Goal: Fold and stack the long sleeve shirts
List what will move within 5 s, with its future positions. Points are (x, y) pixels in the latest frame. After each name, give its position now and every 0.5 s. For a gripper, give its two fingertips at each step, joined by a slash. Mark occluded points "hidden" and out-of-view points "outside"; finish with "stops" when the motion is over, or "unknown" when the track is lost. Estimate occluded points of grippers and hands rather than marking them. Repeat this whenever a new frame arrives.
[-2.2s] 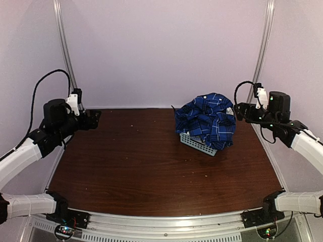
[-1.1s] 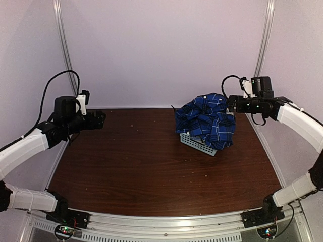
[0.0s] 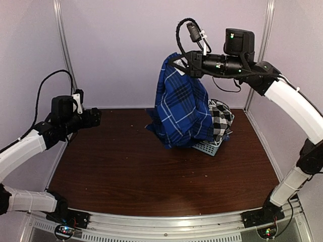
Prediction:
blue plaid shirt: (181, 108) (143, 176) stops
light blue plastic basket: (206, 134) (206, 134) (207, 134) (209, 134) (221, 133) (228, 135) (229, 134) (231, 132) (241, 127) (246, 126) (246, 126)
black and white checkered shirt: (210, 123) (210, 123) (212, 122) (213, 121) (224, 122) (234, 124) (234, 123) (235, 122) (245, 117) (249, 115) (249, 115)
left gripper: (101, 112)/(95, 109) (96, 110)/(91, 108) (98, 112)/(93, 108) (101, 113)/(94, 109) (103, 114)/(96, 110) (104, 114)/(97, 111) (104, 114)/(98, 111) (104, 114)/(97, 110) (112, 120)/(105, 116) (122, 137)/(116, 133) (125, 165)/(122, 160)
right gripper: (169, 62)/(169, 60) (166, 104)/(172, 102) (196, 118)/(201, 116) (218, 132)/(220, 129) (241, 128)/(242, 125) (238, 125)/(241, 121) (221, 134)/(224, 130) (223, 139)/(225, 136) (225, 127)/(226, 124) (211, 125)/(214, 121) (175, 148)/(180, 143)

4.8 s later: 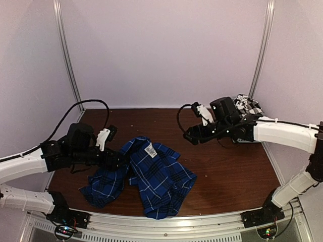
blue plaid shirt: (143, 176) (143, 176) (170, 141) (178, 125) (184, 131) (182, 145) (179, 149) (178, 150) (178, 150) (182, 148) (192, 144)
left gripper: (128, 162)/(125, 156) (119, 171)/(118, 169) (124, 122)/(123, 120) (134, 100)/(133, 98) (146, 103)/(145, 101) (157, 116)/(156, 114) (155, 121)/(160, 115) (169, 137)/(174, 129) (171, 143)/(176, 135) (174, 151)/(179, 144) (181, 146)/(188, 139)
right gripper: (183, 136)/(189, 132) (157, 172)/(160, 167) (204, 106)/(205, 104) (225, 89)/(226, 87) (234, 99)/(235, 97) (229, 118)/(230, 116) (227, 128)/(229, 125) (225, 136)/(226, 131) (223, 132)/(224, 129) (230, 119)/(231, 117) (247, 103)/(247, 101)

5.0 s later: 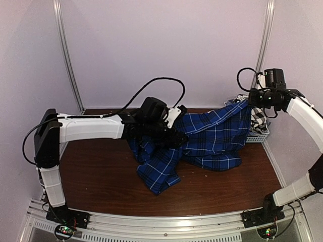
blue plaid shirt: (192, 144) (193, 143) (193, 143) (191, 138) (185, 118) (170, 93) (163, 98) (163, 114) (170, 139) (170, 143) (170, 147)
left gripper: (182, 145)/(188, 138) (179, 153)/(185, 146) (175, 144)/(176, 142) (158, 123)/(159, 121) (138, 80)/(138, 79) (111, 41)/(111, 39) (80, 46)/(79, 43) (67, 52)/(66, 49) (107, 71)/(107, 68) (109, 92)/(108, 88) (112, 113)/(110, 108)
right gripper: (248, 101)/(249, 99) (249, 98)/(249, 96) (248, 99)/(249, 97) (244, 97)/(245, 95) (241, 73)/(242, 71) (244, 45)/(244, 43) (262, 44)/(263, 42) (274, 57)/(274, 54) (236, 87)/(237, 85) (223, 102)/(224, 99) (210, 118)/(212, 113)

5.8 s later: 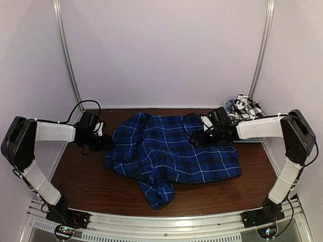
blue plaid shirt: (169, 153) (169, 153) (169, 153) (168, 153) (167, 153) (167, 153) (167, 153) (167, 150) (166, 147) stops
left gripper: (115, 146)/(112, 139) (113, 149)/(111, 143) (111, 147)/(110, 144) (108, 140)/(108, 138) (109, 140)/(108, 139) (111, 144)/(110, 142) (113, 148)/(111, 146) (118, 99)/(117, 97) (124, 71)/(124, 69) (129, 63)/(129, 61) (142, 68)/(142, 66)
right gripper: (189, 142)/(193, 136) (190, 146)/(193, 140) (192, 150)/(194, 145) (193, 152)/(195, 148) (193, 152)/(195, 148) (193, 152)/(195, 148) (193, 152)/(195, 148) (194, 151)/(196, 147) (194, 151)/(196, 147) (195, 151)/(197, 147) (189, 140)/(192, 135)

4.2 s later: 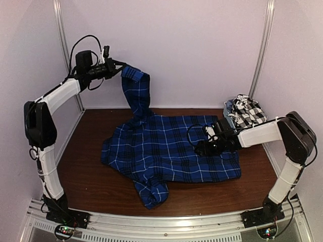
left gripper: (126, 66)/(126, 64) (131, 61)/(131, 59) (149, 73)/(149, 71) (159, 93)/(159, 92) (159, 94)/(159, 93) (160, 97)/(160, 95) (155, 98)/(153, 92) (141, 112)/(141, 105) (125, 128)/(128, 123) (132, 131)/(135, 126) (130, 126)/(130, 124)
right gripper: (195, 151)/(197, 147) (195, 151)/(197, 147) (184, 132)/(189, 126) (167, 100)/(175, 98) (159, 104)/(164, 100) (160, 112)/(162, 108) (160, 105)/(162, 103) (164, 93)/(165, 91) (170, 80)/(170, 78) stops

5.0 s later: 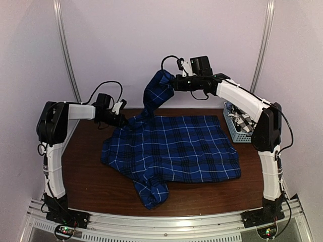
left gripper: (130, 126)/(130, 124) (124, 121)/(124, 120) (123, 123)/(123, 121) (124, 123)/(124, 121) (121, 114)/(118, 106) (116, 112)/(112, 105) (114, 126)/(110, 119) (116, 146)/(110, 140) (119, 165)/(113, 159) (131, 178)/(125, 171) (144, 185)/(140, 177)
right gripper: (169, 83)/(169, 81) (170, 82)/(171, 80) (169, 85)/(169, 83) (163, 100)/(163, 98) (153, 103)/(153, 101) (149, 107)/(151, 104) (163, 121)/(168, 116) (196, 153)/(199, 146) (206, 161)/(211, 154) (205, 166)/(209, 159) (199, 171)/(204, 164)

